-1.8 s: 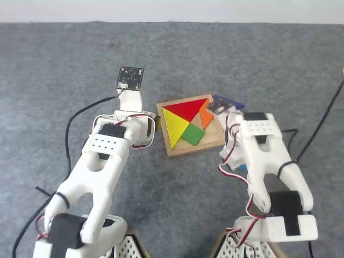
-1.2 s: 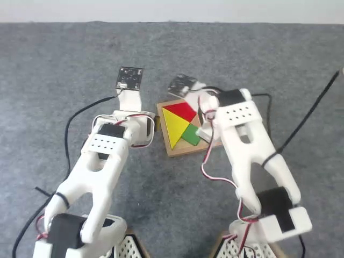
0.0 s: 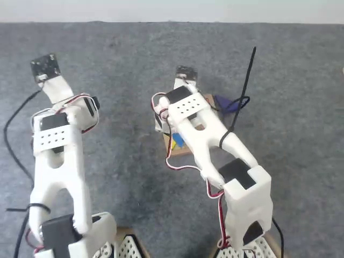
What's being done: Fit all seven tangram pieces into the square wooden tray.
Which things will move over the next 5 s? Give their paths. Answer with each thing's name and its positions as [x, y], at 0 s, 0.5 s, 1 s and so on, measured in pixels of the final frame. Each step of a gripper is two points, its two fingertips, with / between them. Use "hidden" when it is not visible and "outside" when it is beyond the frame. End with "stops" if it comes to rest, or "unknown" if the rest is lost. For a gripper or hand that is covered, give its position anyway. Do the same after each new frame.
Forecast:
small blue triangle: [178, 139] [177, 143] [178, 147] [179, 146] [179, 146] [179, 145] [180, 143] [179, 142] [176, 142] stops
left gripper: [75, 112]/[98, 102] [75, 112]/[98, 102] [75, 112]/[98, 102] [90, 117]/[114, 111] [111, 124]/[135, 125] [151, 139]/[174, 149] [165, 145]/[185, 159] [160, 140]/[180, 153] [155, 139]/[175, 152] [148, 126]/[170, 138] [145, 126]/[167, 137]
right gripper: [172, 137]/[184, 137] [171, 138]/[183, 142] [173, 141]/[183, 149] [196, 129]/[210, 130] [217, 124]/[234, 120] [232, 142]/[248, 140] stops

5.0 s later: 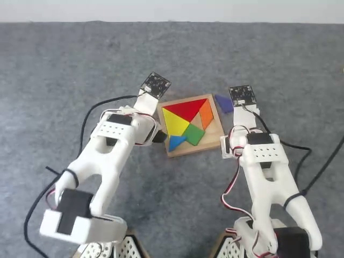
small blue triangle: [176, 142] [178, 143] [181, 143] stops
left gripper: [145, 126]/[167, 137] [147, 126]/[169, 136] [150, 126]/[172, 136] [153, 126]/[175, 136] [145, 120]/[168, 126] [138, 114]/[162, 117] [133, 110]/[158, 111] stops
right gripper: [232, 142]/[248, 140] [231, 142]/[247, 140] [231, 142]/[247, 140] [231, 142]/[247, 140] [228, 130]/[242, 124] [225, 119]/[238, 109] [225, 112]/[234, 99] [229, 113]/[236, 99] [230, 113]/[239, 99] [223, 110]/[238, 98] [216, 105]/[237, 98]

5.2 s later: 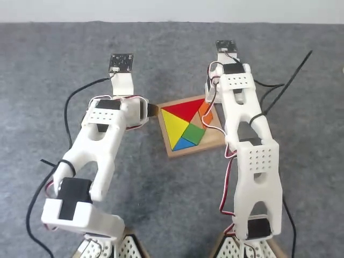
right gripper: [214, 103]/[238, 98] [214, 103]/[237, 101] [216, 107]/[237, 104] [217, 109]/[237, 105] [217, 106]/[237, 103] [216, 109]/[236, 106] [216, 107]/[236, 106] [218, 110]/[237, 109] [220, 117]/[238, 115] [220, 115]/[238, 113] [221, 114]/[239, 112]

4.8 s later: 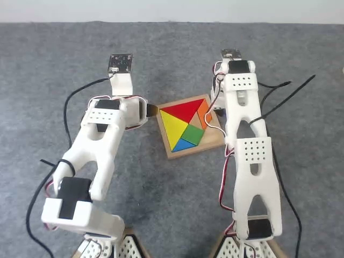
purple triangle: [231, 110] [232, 110] [234, 113] hidden [203, 134] [207, 134] [210, 135] stops
left gripper: [133, 110]/[157, 110] [133, 110]/[157, 110] [133, 110]/[157, 110] [133, 110]/[157, 110] [127, 109]/[152, 109] [127, 109]/[152, 109] [127, 112]/[151, 111] [123, 125]/[147, 125] [119, 138]/[144, 139] [117, 142]/[143, 143] [116, 142]/[142, 142]
right gripper: [220, 114]/[238, 111] [223, 114]/[239, 112] [225, 117]/[241, 115] [223, 111]/[234, 102] [206, 138]/[198, 126] [211, 132]/[200, 119] [216, 131]/[207, 117] [224, 147]/[226, 136] [233, 163]/[246, 155] [241, 168]/[256, 163] [247, 166]/[258, 164]

